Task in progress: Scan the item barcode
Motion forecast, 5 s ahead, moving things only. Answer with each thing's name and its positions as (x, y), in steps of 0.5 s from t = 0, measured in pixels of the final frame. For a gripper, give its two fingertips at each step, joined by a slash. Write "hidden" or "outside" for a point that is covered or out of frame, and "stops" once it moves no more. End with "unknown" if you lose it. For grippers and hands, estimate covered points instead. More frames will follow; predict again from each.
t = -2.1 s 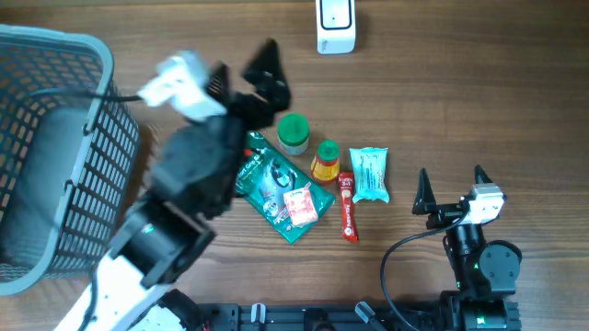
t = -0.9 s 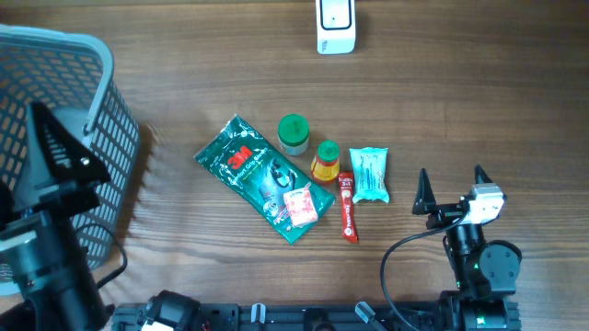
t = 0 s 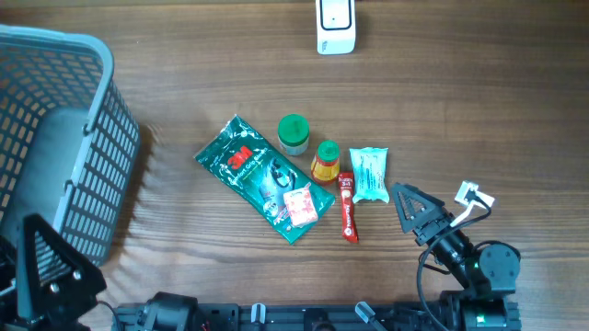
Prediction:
light teal wipes packet: (370, 175) (370, 175) (370, 175) (370, 175) (370, 175) (365, 176) (360, 177) (358, 180) (334, 180) (335, 173) (334, 169)
yellow sauce bottle with green cap: (326, 162) (326, 162) (326, 162) (326, 162) (326, 162) (323, 162) (321, 162) (319, 162) (308, 157) stops
robot's left gripper: outside/(28, 213) outside/(59, 239) (24, 224)/(81, 218) (20, 237)/(75, 228) (50, 227)/(102, 213) (69, 231)/(120, 212) stops
robot's right gripper: (394, 186)/(403, 186) (404, 175)/(429, 199) (396, 173)/(426, 201) (376, 164)/(413, 186) (382, 158)/(421, 178) (361, 167)/(387, 174) (366, 174)/(381, 176) (360, 181)/(361, 181) (338, 181)/(338, 182) (338, 176)/(338, 177) (337, 171)/(337, 173)

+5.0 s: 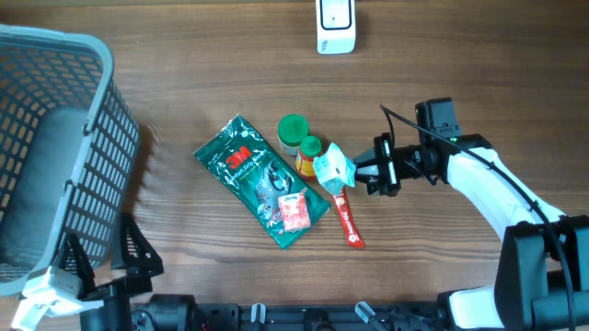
light teal wipes packet: (334, 169) (333, 166) (362, 169) (391, 173) (404, 175) (407, 179) (407, 181) (405, 184) (370, 170) (335, 157) (297, 163)
robot's right gripper: (337, 171)/(337, 173) (338, 166)/(338, 168) (372, 174)/(372, 174) (399, 162)/(427, 182) (408, 156)/(408, 156) (409, 181)/(409, 181) (378, 174)/(407, 178) (393, 190)/(403, 191) (348, 178)/(351, 178) (331, 180)/(332, 181) (308, 185)/(307, 183)

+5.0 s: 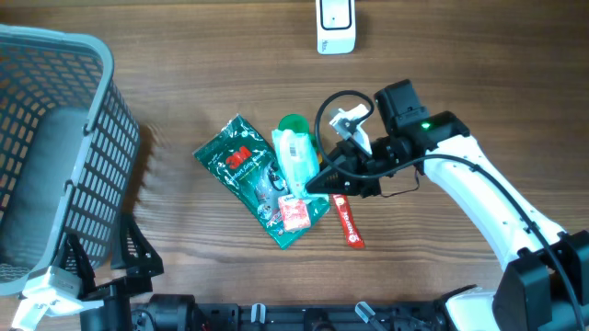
light teal wipes packet: (297, 163) (306, 177) (309, 181) (341, 144) (372, 91) (362, 26) (355, 23) (462, 73) (569, 124) hidden hidden
robot's right gripper: (308, 185)/(307, 183) (317, 202)/(315, 198) (321, 208)/(319, 204) (324, 192)/(323, 189) (370, 119)/(373, 118) (350, 49)/(353, 49) (347, 37)/(350, 36) (491, 67)/(495, 68) outside (566, 73)/outside (434, 115)/(492, 127)

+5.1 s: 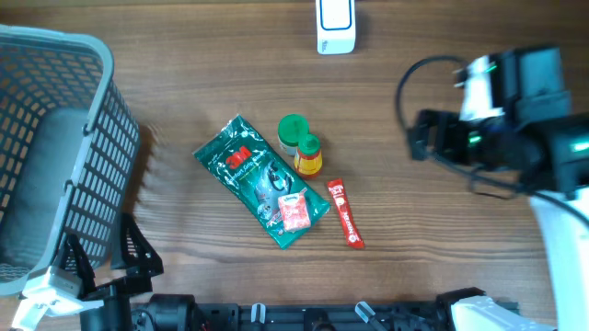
red Nescafe stick sachet: (345, 213) (345, 213) (345, 215) (332, 201) (310, 174) (304, 159) (306, 134) (313, 138) (310, 153) (317, 156) (354, 150)
robot's right gripper: (407, 137)/(462, 143) (324, 211)/(361, 210) (346, 218)/(349, 219) (334, 198)/(335, 198) (307, 185)/(306, 185) (301, 162)/(301, 161) (298, 136)/(298, 136) (306, 126)/(306, 126) (305, 157)/(305, 157) (303, 167)/(303, 167) (328, 173)/(328, 173)

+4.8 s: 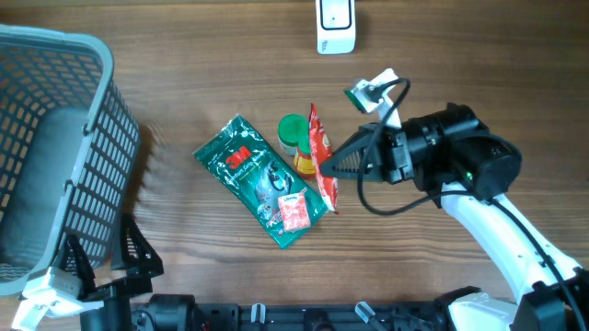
red Nescafe stick sachet: (322, 158) (417, 133) (439, 153) (440, 88) (432, 77) (421, 144) (386, 136) (358, 103) (331, 55) (320, 40) (360, 58)
robot's right gripper: (323, 170)/(323, 170) (412, 144)/(411, 144) (432, 162)/(432, 162) (433, 100)/(433, 100) (426, 83)/(426, 83) (413, 149)/(413, 149) (374, 141)/(374, 141) (361, 122)/(362, 122) (324, 60)/(324, 60) (310, 45)/(310, 45) (328, 70)/(329, 70)

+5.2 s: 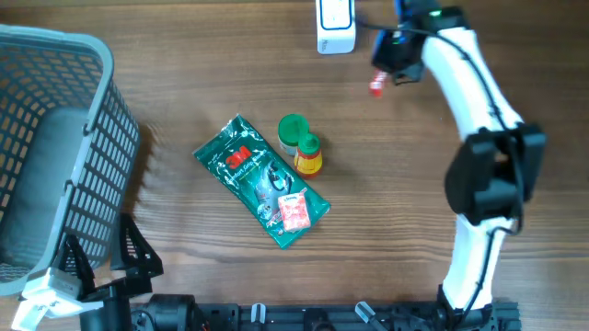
red Nescafe stick sachet: (384, 63) (583, 140) (578, 178) (577, 186) stops
yellow sauce bottle with green cap: (308, 157) (308, 157) (308, 157) (308, 157) (309, 158) (311, 158) (327, 157) (354, 154) stops
robot's right gripper: (383, 68)/(383, 68) (585, 146)/(586, 146) (574, 152)/outside (439, 98)/(470, 138) (299, 116)/(345, 128) (293, 136)/(321, 140) (319, 152)/(337, 153) (347, 145)/(375, 134) (347, 111)/(389, 143) (350, 127)/(376, 165) (350, 143)/(361, 157)

